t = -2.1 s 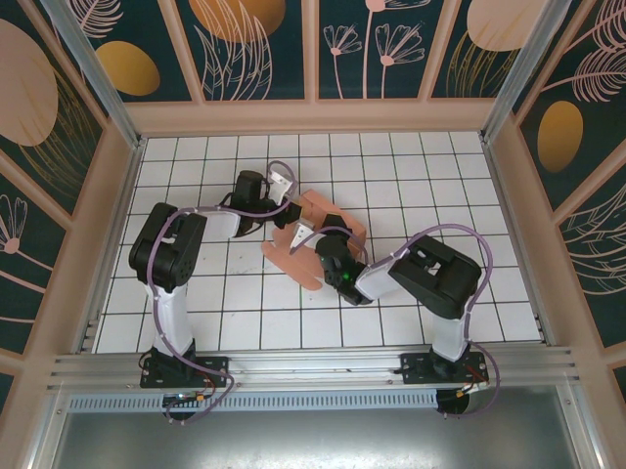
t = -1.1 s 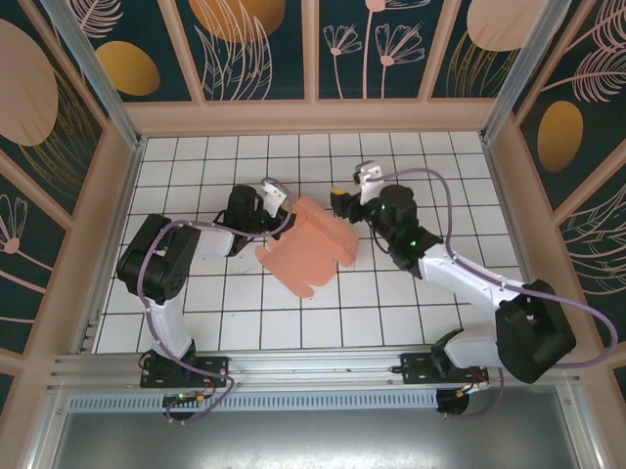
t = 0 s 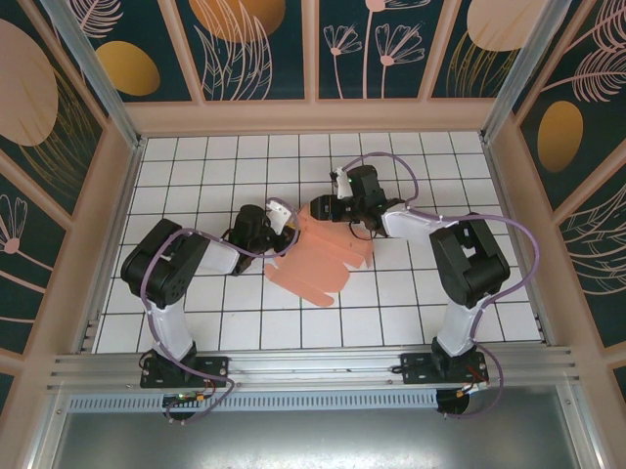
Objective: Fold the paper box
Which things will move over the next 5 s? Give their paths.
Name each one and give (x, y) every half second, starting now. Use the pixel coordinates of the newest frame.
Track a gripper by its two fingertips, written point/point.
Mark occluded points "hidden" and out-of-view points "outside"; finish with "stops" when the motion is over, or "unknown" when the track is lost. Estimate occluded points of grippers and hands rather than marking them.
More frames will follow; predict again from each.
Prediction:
pink paper box: (317, 255) (314, 256) (308, 256) (307, 256) (309, 254) (310, 253) (316, 240) (321, 218) (320, 210) stops
robot's left gripper: (297, 227)/(300, 230) (297, 223)/(302, 227) (297, 222)/(302, 226) (299, 223)/(300, 223) (299, 221)/(303, 223) (302, 222)/(303, 223) (304, 215)/(305, 215) (307, 197)/(308, 197) (310, 190)/(310, 190) stops
robot's right gripper: (312, 209)/(325, 208) (311, 210)/(324, 209) (302, 213)/(315, 210) (301, 212)/(315, 209) (303, 212)/(317, 209) (303, 212)/(317, 209) (343, 194)/(357, 194) (378, 204)/(389, 206) (352, 209)/(360, 209) (350, 198)/(355, 198) (343, 196)/(347, 198)

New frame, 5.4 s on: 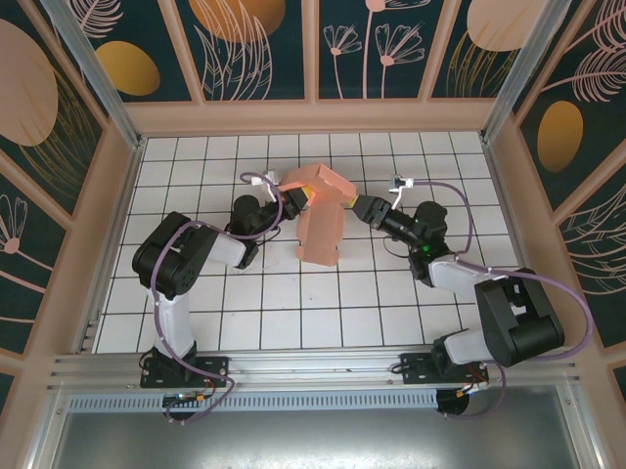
robot's left gripper: (308, 190)/(308, 189) (308, 191)/(308, 191) (304, 192)/(305, 192) (302, 194)/(303, 194) (302, 195)/(303, 195) (302, 196)/(303, 195) (304, 197)/(304, 197) (302, 194)/(303, 194) (299, 194)/(299, 194) (289, 195)/(290, 195) (282, 197)/(283, 196)
robot's right gripper: (349, 197)/(354, 199) (341, 199)/(346, 200) (337, 195)/(339, 196) (341, 202)/(341, 202) (341, 203)/(342, 203) (341, 204)/(342, 204) (339, 201)/(348, 201) (329, 192)/(344, 189) (346, 179)/(366, 174) (296, 157)/(317, 152) (290, 171)/(309, 170)

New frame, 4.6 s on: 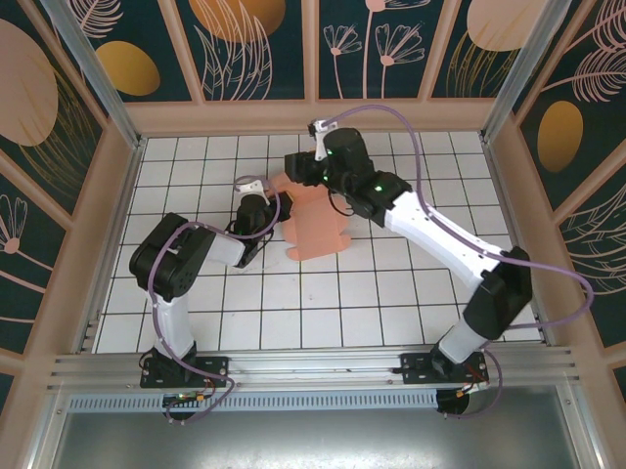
robot's right gripper: (290, 159)/(310, 155) (292, 172)/(311, 171) (299, 171)/(306, 171) (291, 169)/(310, 169) (330, 154)/(349, 153) (337, 174)/(351, 169) (317, 194)/(327, 187) (319, 198)/(329, 190) (319, 194)/(328, 188) (324, 188)/(328, 186) (326, 191)/(335, 184)

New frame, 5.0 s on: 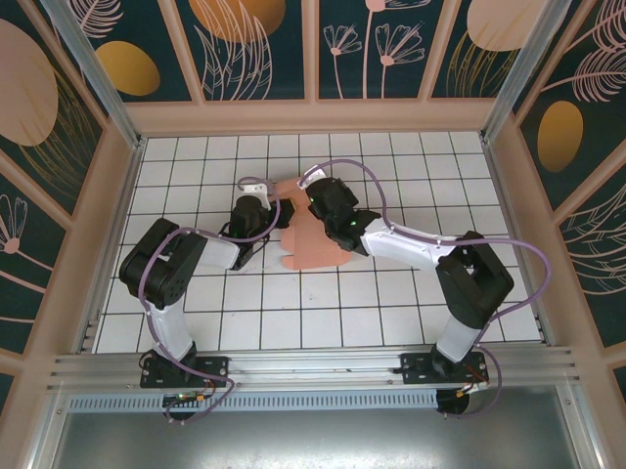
robot's right gripper: (326, 191)/(335, 184) (329, 186)/(334, 183) (316, 197)/(334, 184) (316, 188)/(340, 174) (341, 187)/(356, 177) (324, 194)/(331, 188) (321, 193)/(327, 188) (321, 198)/(330, 189) (314, 192)/(320, 188) (317, 183)/(319, 182) (311, 187)/(322, 179)

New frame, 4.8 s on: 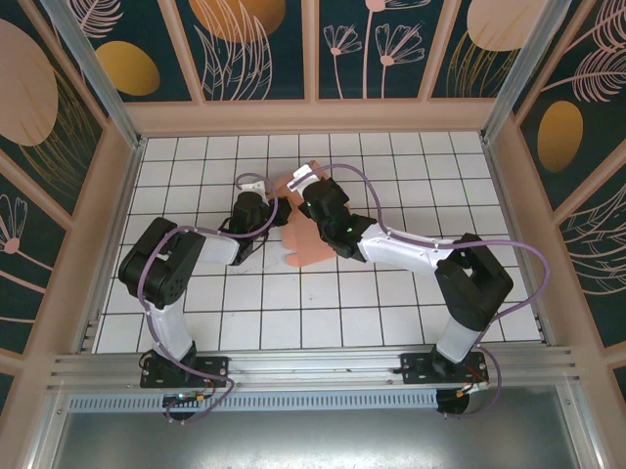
robot's right gripper: (318, 182)/(319, 181) (317, 184)/(328, 177) (324, 187)/(331, 182) (323, 184)/(325, 182) (323, 182)/(325, 181) (308, 191)/(327, 178) (302, 177)/(330, 162) (326, 183)/(341, 173) (318, 195)/(326, 188) (319, 190)/(322, 187) (321, 183)/(321, 183)

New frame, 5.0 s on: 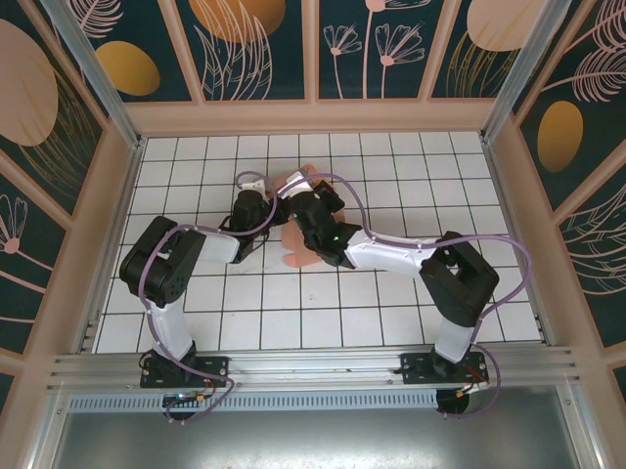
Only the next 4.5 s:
pink paper box: (309, 215) (310, 215) (313, 212) (314, 211) (314, 215) (308, 220) (282, 247) (264, 265) (265, 263) (270, 254)
robot's left gripper: (289, 202)/(289, 202) (289, 203)/(290, 203) (291, 203)/(292, 203) (291, 204)/(292, 204) (293, 206)/(294, 206) (288, 203)/(289, 202) (258, 230)/(259, 230) (247, 237)/(259, 242) (249, 230)/(263, 236) (247, 231)/(256, 235)
robot's right gripper: (321, 183)/(321, 183) (319, 179)/(319, 179) (323, 174)/(323, 174) (322, 172)/(322, 172) (295, 187)/(319, 171) (315, 186)/(342, 174) (335, 196)/(360, 187) (328, 200)/(351, 190) (321, 205)/(343, 194) (314, 209)/(335, 196)

